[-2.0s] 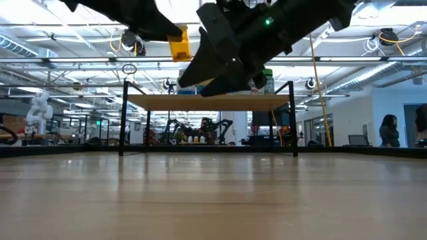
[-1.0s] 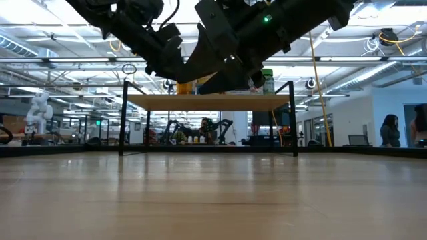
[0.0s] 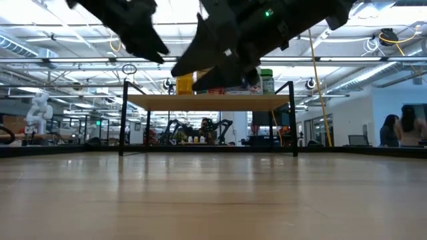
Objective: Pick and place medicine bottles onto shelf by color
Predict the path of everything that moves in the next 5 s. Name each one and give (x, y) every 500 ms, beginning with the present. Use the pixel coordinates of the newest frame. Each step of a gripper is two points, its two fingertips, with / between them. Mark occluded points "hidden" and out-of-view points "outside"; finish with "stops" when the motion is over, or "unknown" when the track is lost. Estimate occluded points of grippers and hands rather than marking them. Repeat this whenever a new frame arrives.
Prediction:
white bottle with maroon label: hidden hidden hidden hidden hidden (0, 117) (21, 109) (68, 100) (120, 92) (116, 50) (126, 30)
robot's left gripper: (165, 63)/(169, 55) (66, 67)/(29, 33) outside outside outside outside (42, 74)/(11, 66) (87, 68)/(81, 63) (124, 58)/(129, 50) (126, 30)/(101, 8) outside
robot's right gripper: (175, 75)/(195, 89) (115, 69)/(140, 90) (0, 71)/(55, 91) (45, 100)/(82, 108) (38, 98)/(76, 107) (10, 85)/(62, 104) (94, 122)/(130, 107) (86, 78)/(126, 95) (103, 77)/(138, 88) (90, 39)/(111, 60) outside/(116, 18)

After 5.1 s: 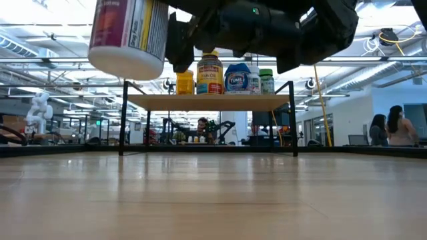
white bottle with maroon label: (129, 28) (129, 29) (131, 31) (149, 21) (153, 43) (162, 72) (163, 77) stops
robot's left gripper: outside outside outside outside (161, 26)/(165, 23) (170, 66)/(175, 63) (168, 71)/(175, 67) (157, 37)/(166, 29) (157, 7)/outside (144, 17)/(143, 14) (136, 51)/(136, 51)
robot's right gripper: outside/(116, 17) outside/(117, 17) outside/(117, 21) (145, 40)/(164, 64) (220, 41)/(234, 66) (222, 42)/(236, 68) (222, 45)/(236, 70) (222, 30)/(232, 57) (259, 2)/(256, 13) outside outside

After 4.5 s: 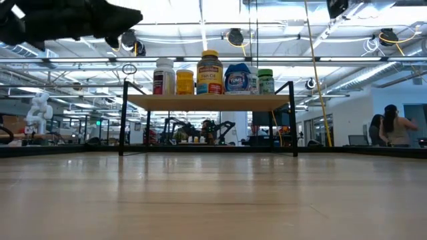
robot's left gripper: (144, 17)/(143, 14) (136, 51)/(136, 51) (131, 54)/(130, 54) (133, 63)/(133, 62) (132, 71)/(132, 71) (132, 77)/(132, 77) (121, 66)/(120, 66) (109, 63)/(108, 63) (111, 76)/(111, 75) (112, 80)/(112, 79) (112, 80)/(112, 79)
robot's right gripper: outside outside (340, 13)/(339, 14) (335, 38)/(334, 38) (330, 57)/(330, 57) (331, 64)/(331, 64) (331, 65)/(331, 65) stops

